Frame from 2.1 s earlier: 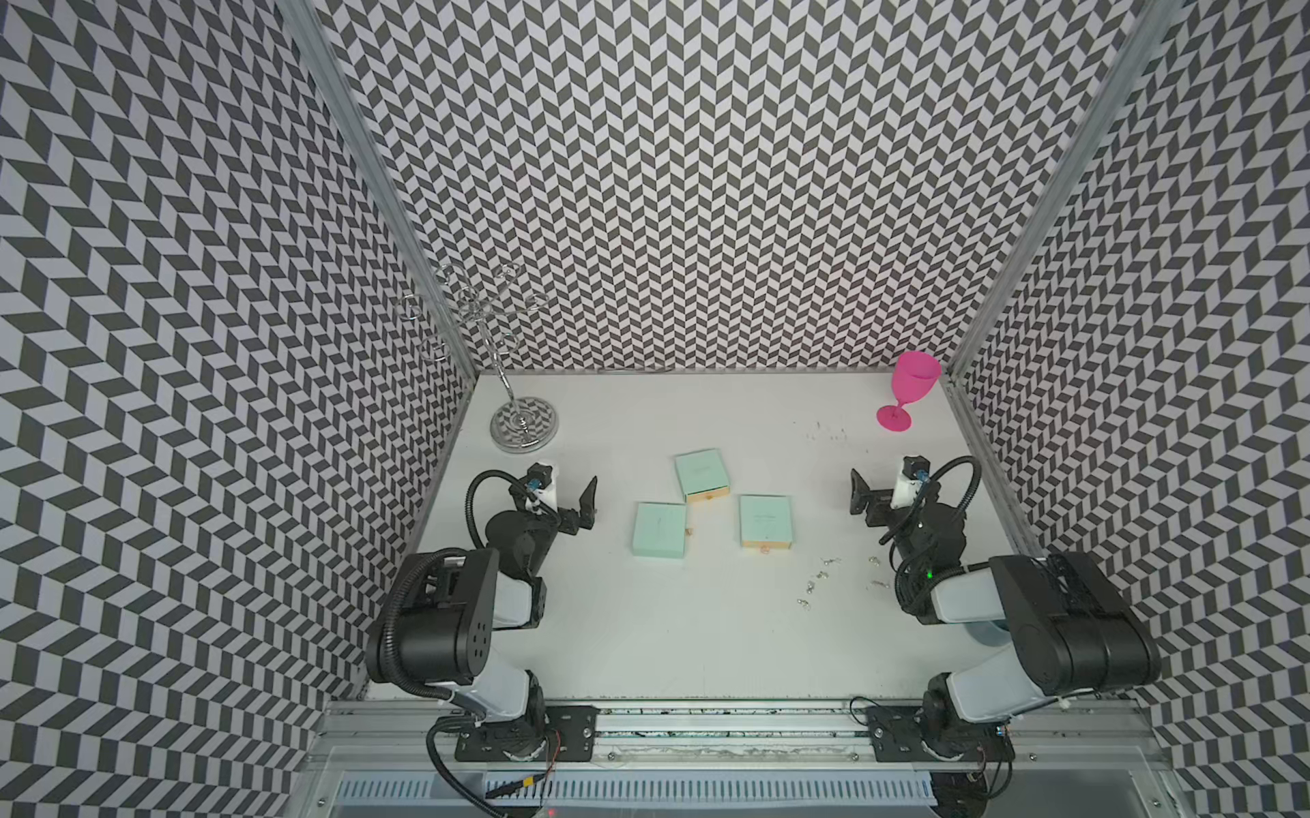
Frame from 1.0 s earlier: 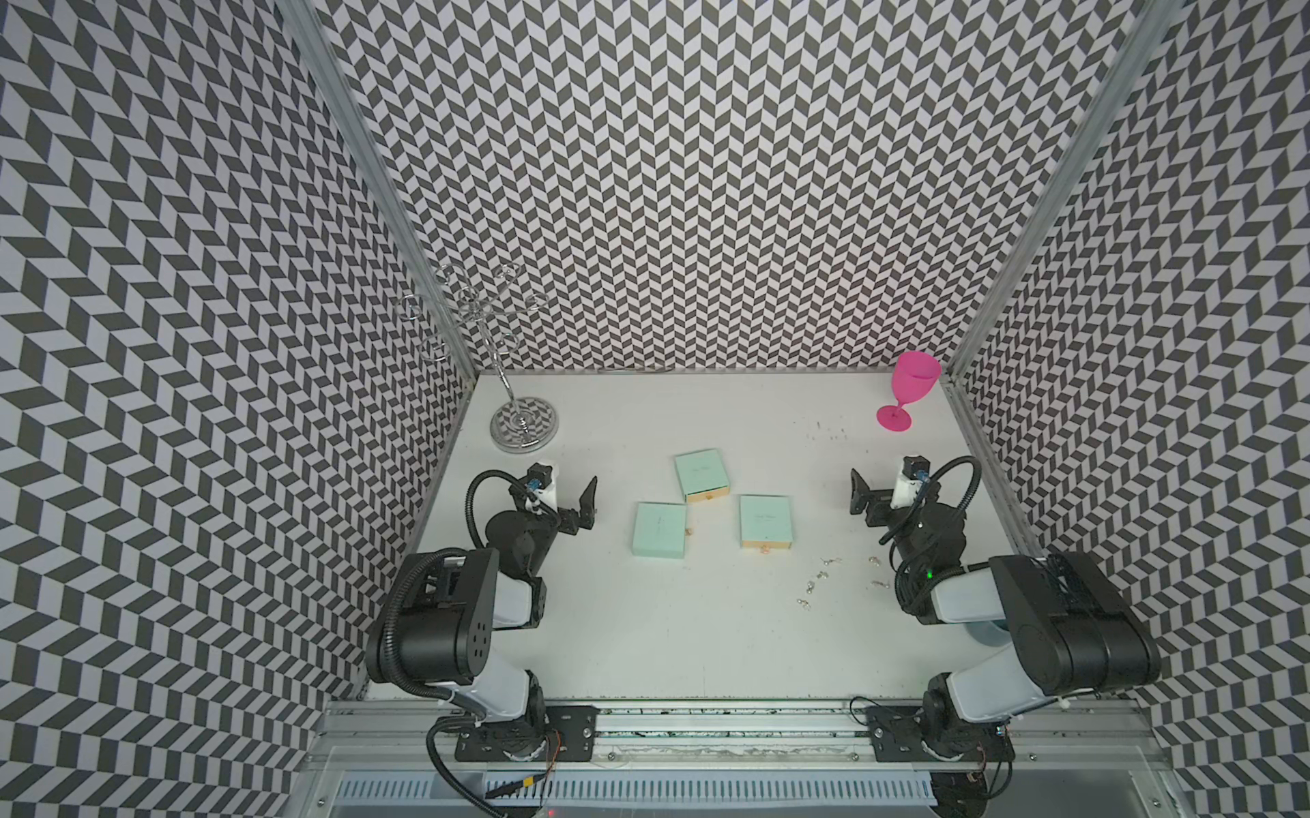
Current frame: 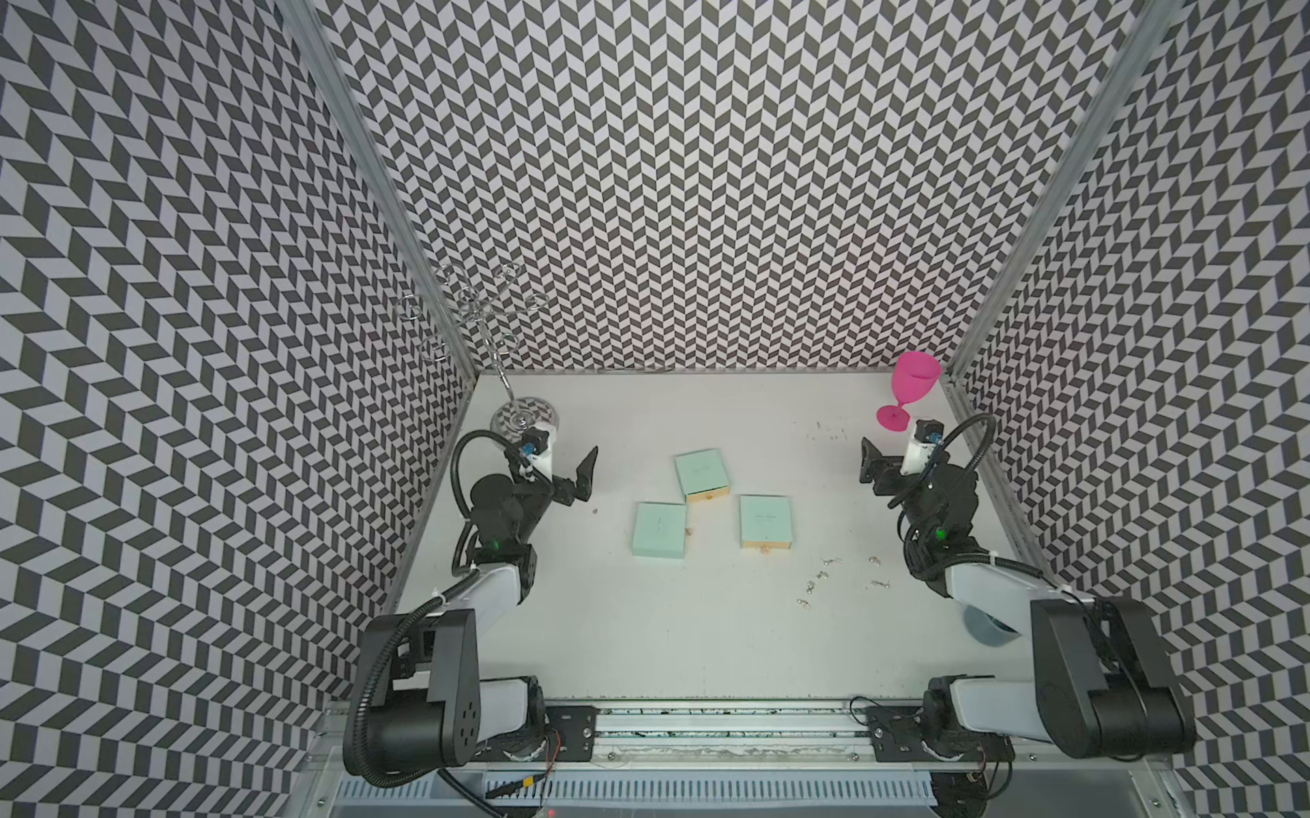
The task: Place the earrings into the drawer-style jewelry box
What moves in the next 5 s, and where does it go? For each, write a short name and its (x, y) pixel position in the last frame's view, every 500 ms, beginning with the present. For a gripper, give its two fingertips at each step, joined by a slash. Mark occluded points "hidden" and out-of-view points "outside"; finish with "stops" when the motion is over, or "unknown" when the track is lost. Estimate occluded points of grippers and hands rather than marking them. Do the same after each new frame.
left gripper: (598, 446)/(594, 448) (651, 399)/(647, 397) (697, 456)/(683, 443) (711, 485)/(699, 465) (724, 492)/(712, 478) (730, 487)/(720, 475) (737, 483)/(729, 472) (739, 489)/(731, 478) (742, 501)/(734, 488) stops
right gripper: (862, 438)/(866, 440) (831, 440)/(835, 436) (795, 530)/(797, 524) (789, 562)/(792, 555) (777, 540)/(781, 534) (773, 530)/(776, 524) (770, 519)/(772, 513) stops

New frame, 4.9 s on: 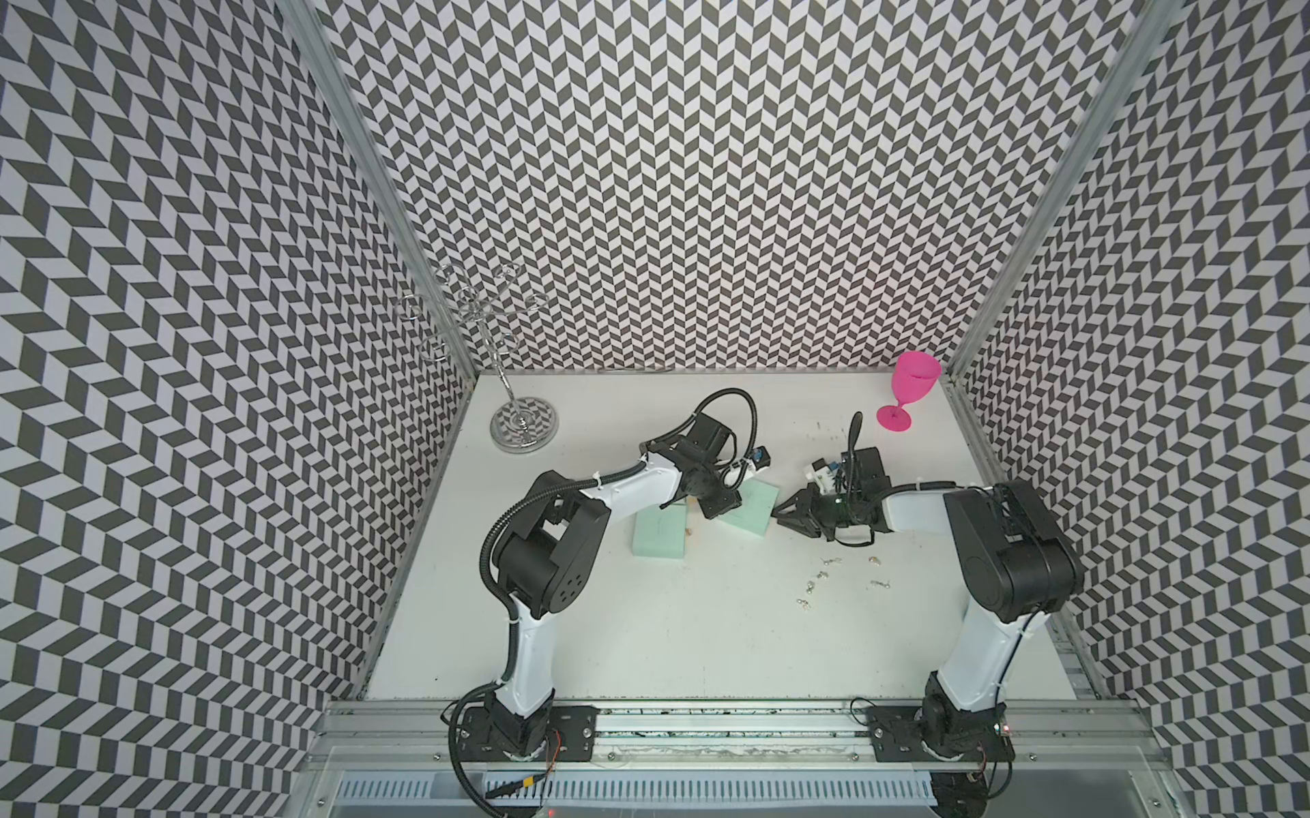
left gripper: (741, 503)/(735, 491) (741, 503)/(735, 491) (741, 503)/(735, 491) (741, 503)/(735, 491) (741, 503)/(735, 491) (741, 503)/(735, 491) (741, 503)/(735, 491) (739, 503)/(733, 491) (742, 500)/(736, 487) (768, 497)/(760, 484) (782, 521)/(776, 509)
right gripper: (776, 521)/(774, 511) (774, 523)/(772, 513) (772, 517)/(772, 513) (775, 518)/(775, 514) (790, 526)/(790, 522) (796, 528)/(796, 524) stops

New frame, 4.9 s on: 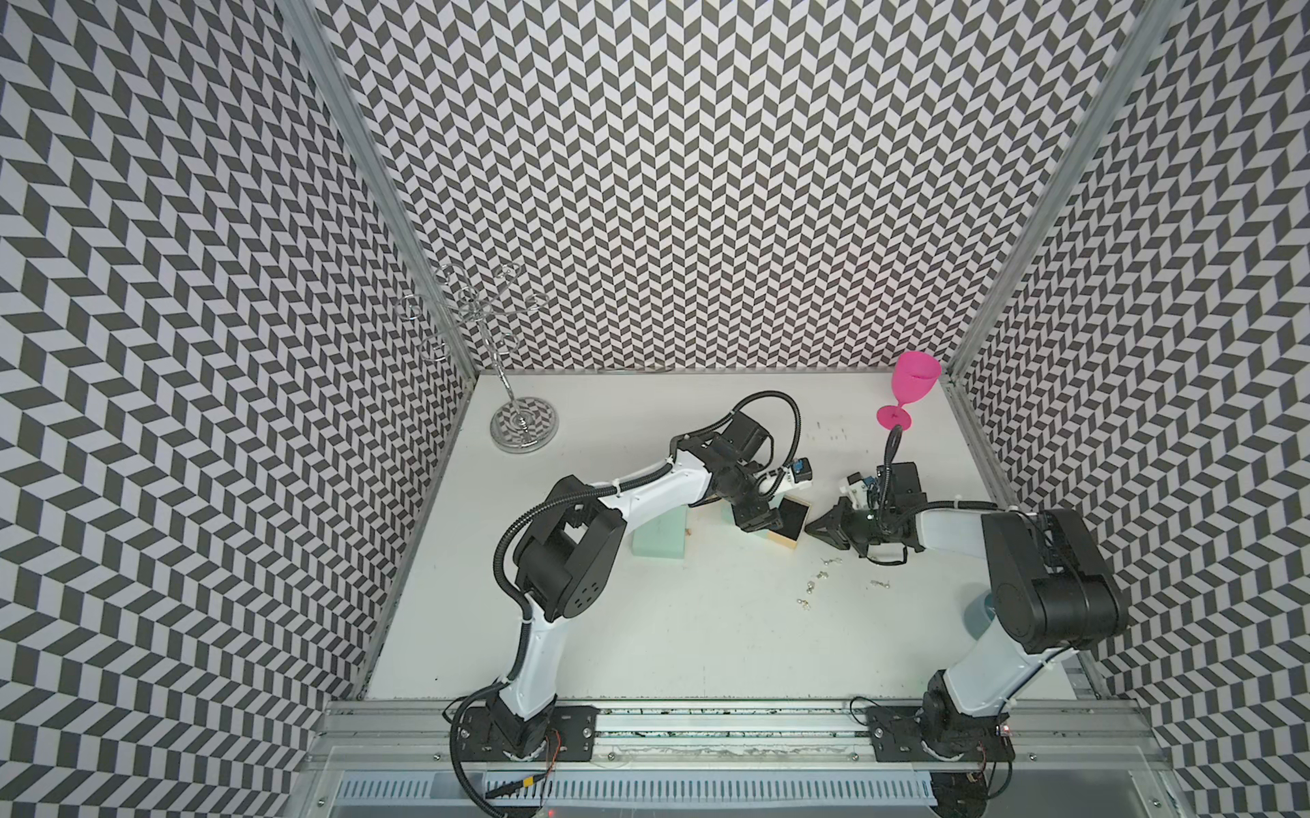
left gripper: (782, 521)/(776, 509) (782, 521)/(780, 509) (782, 520)/(779, 508) (782, 518)/(778, 506) (781, 517)/(777, 505) (778, 497)/(773, 485) (774, 457)/(769, 447) (743, 417)/(735, 409) (720, 421)/(706, 411) (694, 423)/(680, 413) (657, 410)/(640, 400)
right gripper: (804, 532)/(804, 528) (804, 532)/(804, 528) (804, 532)/(804, 528) (804, 532)/(804, 528) (807, 535)/(806, 528) (820, 536)/(818, 527) (843, 534)/(841, 526) (864, 544)/(862, 538) (841, 564)/(839, 558) (798, 587)/(794, 583) (799, 609)/(794, 604)

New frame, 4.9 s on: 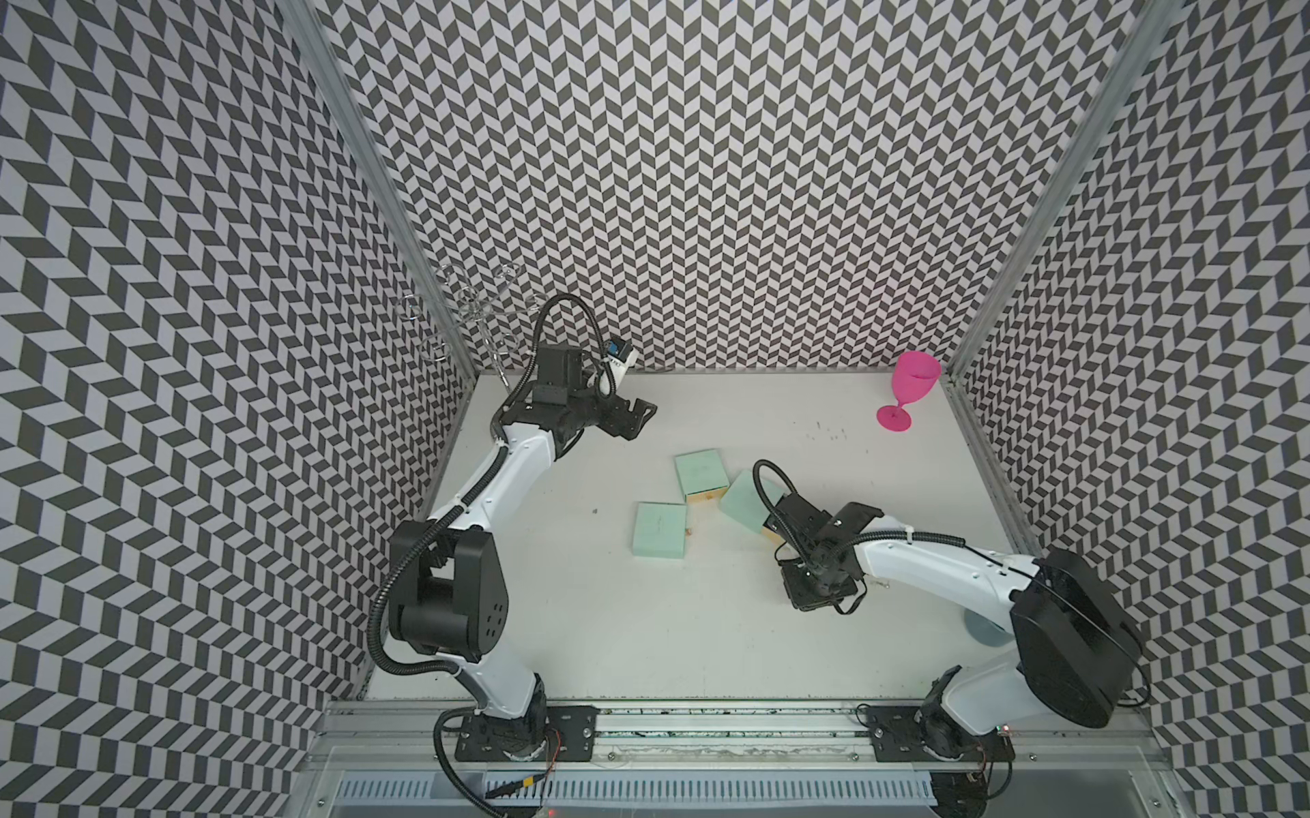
left gripper: (657, 409)/(641, 399) (657, 416)/(639, 406) (657, 420)/(639, 411) (657, 425)/(639, 416) (660, 429)/(642, 419) (673, 439)/(654, 429) (691, 432)/(671, 421) (703, 425)/(684, 413) (707, 425)/(687, 413) (710, 427)/(691, 415) (720, 440)/(702, 427)
right gripper: (798, 607)/(794, 603) (802, 616)/(796, 612) (801, 617)/(795, 613) (799, 616)/(794, 613) (790, 599)/(786, 597) (785, 554)/(781, 552) (779, 528)/(775, 526) stops

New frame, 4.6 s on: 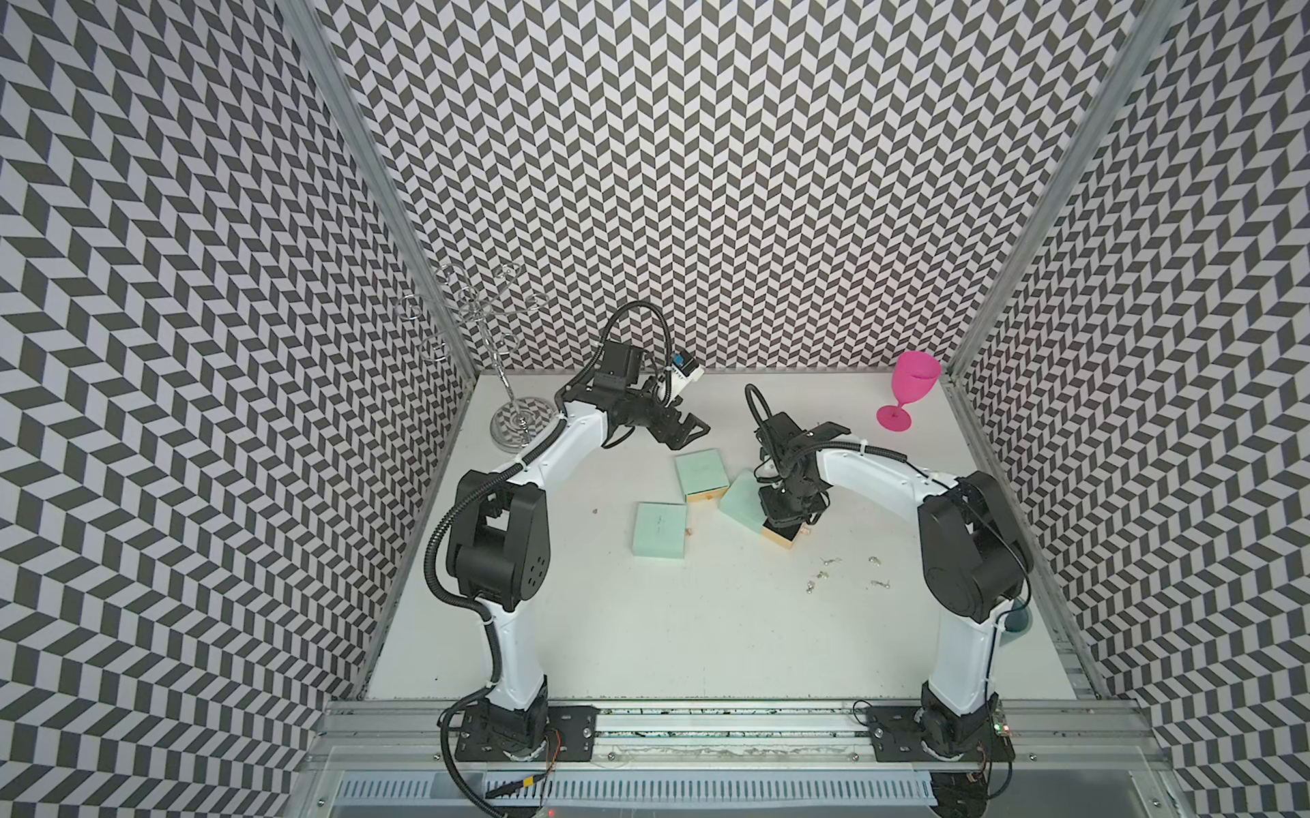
left gripper: (710, 427)/(692, 415) (723, 444)/(705, 429) (735, 460)/(718, 444) (743, 474)/(727, 458) (741, 485)/(727, 468) (741, 493)/(729, 478) (739, 498)/(729, 482) stops

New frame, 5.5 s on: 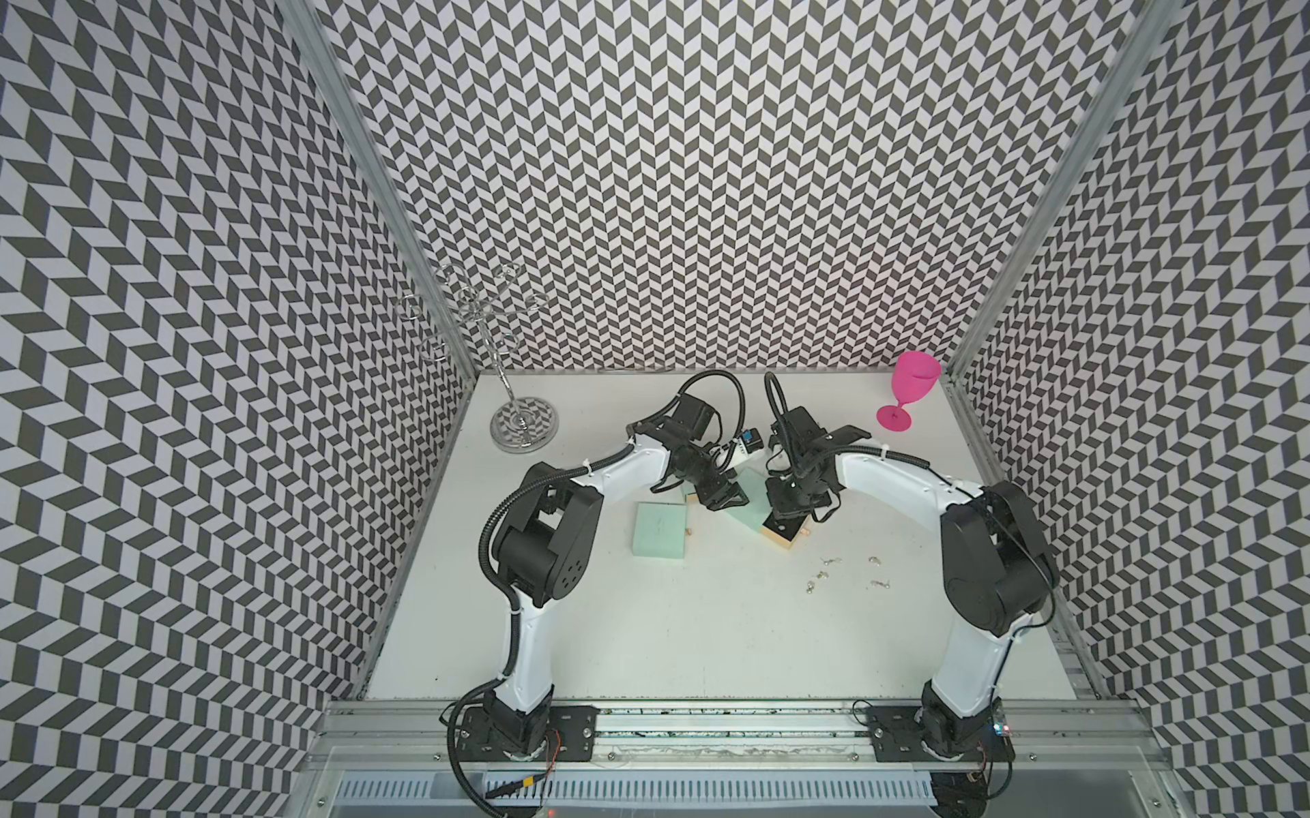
left gripper: (747, 501)/(737, 485) (753, 488)/(740, 472) (758, 462)/(744, 446) (752, 472)/(738, 456) (748, 479)/(734, 463) stops
right gripper: (780, 517)/(774, 513) (800, 523)/(793, 519) (828, 578)/(822, 574) (820, 585)/(814, 581) (811, 592)/(805, 590) (808, 593)/(802, 591) (805, 593)/(801, 591) (808, 580)/(804, 578) (813, 583)/(808, 581) (810, 590)/(804, 588) (806, 591)/(800, 589)

